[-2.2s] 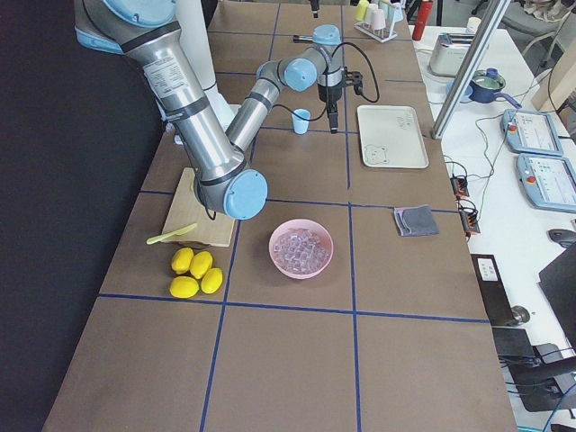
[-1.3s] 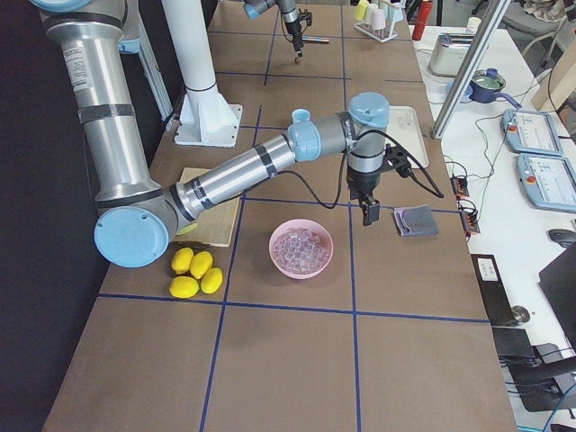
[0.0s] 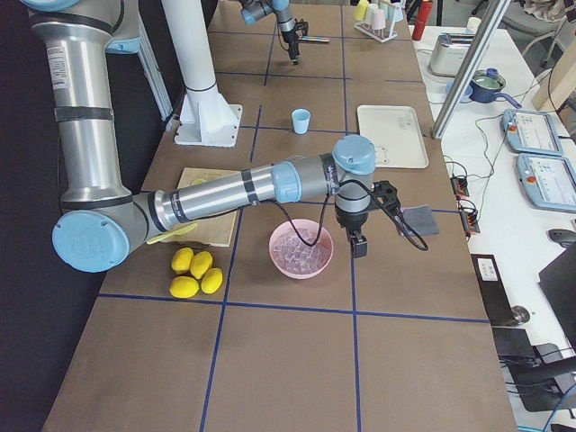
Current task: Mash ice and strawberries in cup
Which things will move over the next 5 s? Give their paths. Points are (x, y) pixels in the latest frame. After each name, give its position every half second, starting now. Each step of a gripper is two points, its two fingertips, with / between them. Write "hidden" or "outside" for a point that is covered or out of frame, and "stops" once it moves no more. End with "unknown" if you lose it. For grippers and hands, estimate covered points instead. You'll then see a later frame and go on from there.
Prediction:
small red strawberry: (296, 62) (296, 62) (296, 59) (297, 55) (300, 56) (305, 70) (304, 92) (304, 106) (303, 111) hidden hidden
robot's left gripper: (299, 56)/(297, 65) (299, 58)/(297, 65) (299, 60)/(298, 64) (298, 57)/(297, 60) (302, 54)/(301, 57) (305, 68)/(306, 71) (303, 92)/(304, 95) (304, 107)/(305, 110) stops
robot's right gripper: (345, 228)/(355, 255) (345, 228)/(356, 255) (346, 227)/(357, 254) (346, 227)/(357, 254) (342, 230)/(351, 259) (333, 248)/(343, 278) (321, 272)/(332, 303) stops

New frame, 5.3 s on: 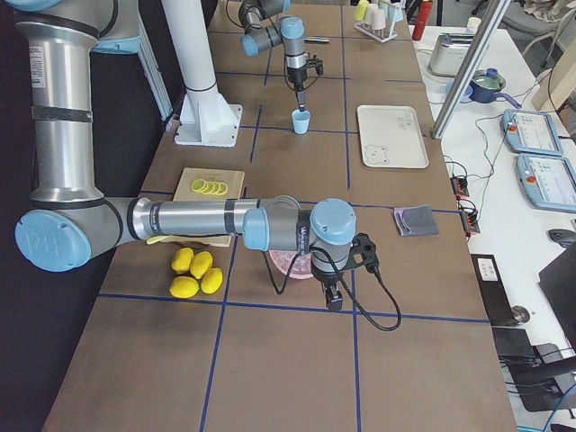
robot's left gripper: (301, 102)/(303, 112) (305, 92)/(305, 102) (314, 60)/(313, 71) (318, 39)/(316, 49) (314, 27)/(312, 36) (311, 28)/(309, 36) (314, 34)/(313, 42) (320, 35)/(319, 43) stops

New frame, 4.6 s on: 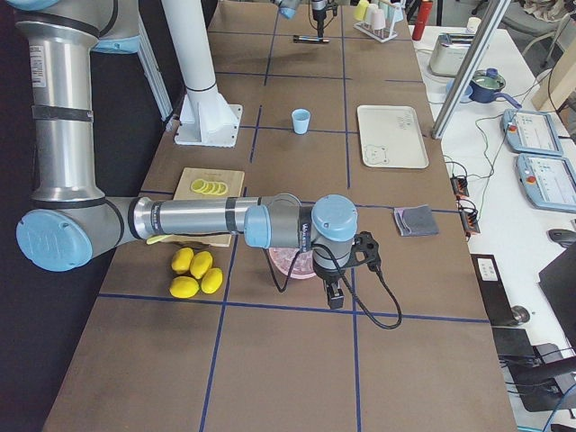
metal muddler with black tip: (311, 40) (311, 40) (311, 40) (311, 40) (311, 40) (311, 40) (311, 40) (312, 37) (328, 22) (340, 15) (341, 22)
robot's left gripper: (323, 35)/(322, 44) (323, 35)/(322, 44) (323, 35)/(323, 44) (323, 36)/(323, 44) (323, 37)/(322, 45) (322, 38)/(322, 45) (323, 41)/(322, 44) (324, 40)/(324, 42) (339, 26)/(338, 28) (362, 3)/(361, 5) outside
robot's right gripper: (323, 270)/(332, 302) (323, 270)/(332, 302) (323, 270)/(332, 302) (323, 270)/(332, 302) (324, 270)/(333, 302) (324, 269)/(333, 301) (324, 269)/(334, 301) (325, 269)/(334, 301) (326, 266)/(335, 298) (328, 257)/(338, 289) (329, 257)/(337, 288)

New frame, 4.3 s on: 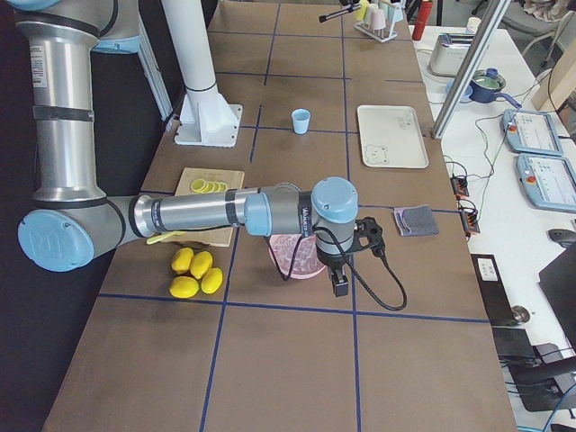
metal muddler with black tip: (339, 13) (341, 19) (342, 26) (341, 36) (332, 56) (325, 70) (319, 79) (314, 87) (311, 92) (310, 94) (309, 97)
robot's left gripper: (354, 11)/(353, 13) outside (359, 3)/(356, 5) (356, 24)/(352, 25) (346, 46)/(342, 47) (336, 67)/(332, 67) (327, 77)/(323, 77) (324, 80)/(319, 80) (323, 80)/(318, 81) (321, 83)/(317, 84) (319, 87)/(315, 88)

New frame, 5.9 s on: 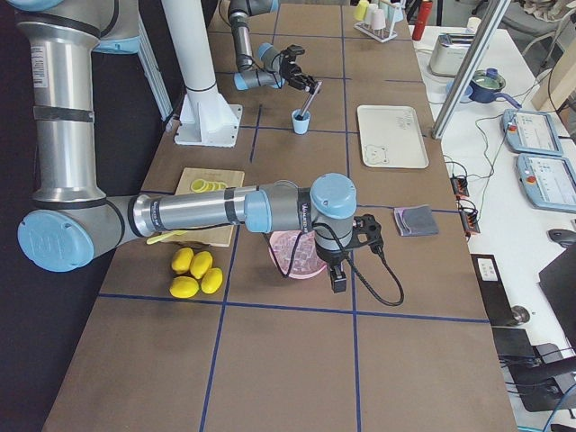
metal muddler with black tip: (307, 104) (310, 95) (316, 83) (327, 63) (334, 50) (337, 40) (329, 35) (321, 31) (316, 29) (311, 27) (309, 28)
robot's left gripper: (320, 92)/(315, 93) (320, 90)/(316, 91) (325, 72)/(321, 72) (338, 51)/(333, 52) (356, 41)/(352, 41) (354, 37)/(353, 37) (343, 33)/(343, 33) (334, 33)/(335, 34) (327, 31)/(327, 33) (324, 30)/(324, 32) (322, 29)/(322, 32)

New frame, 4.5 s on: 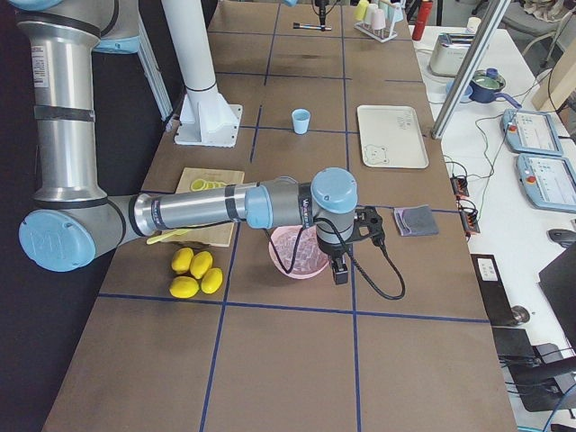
metal muddler with black tip: (311, 27) (309, 28) (307, 29) (307, 31) (307, 34) (307, 36) stops
robot's left gripper: (324, 30)/(324, 32) (322, 29)/(322, 32) (320, 32)/(320, 35) (318, 38)/(318, 41) (319, 39)/(319, 42) (319, 39)/(319, 42) (321, 34)/(319, 42) (325, 21)/(322, 30) outside/(327, 3) outside outside
robot's right gripper: (330, 247)/(338, 278) (330, 247)/(338, 278) (330, 247)/(338, 278) (330, 247)/(338, 278) (330, 246)/(339, 277) (332, 244)/(340, 275) (332, 244)/(341, 275) (332, 244)/(341, 275) (331, 246)/(340, 278) (326, 255)/(332, 287) (322, 276)/(324, 310)

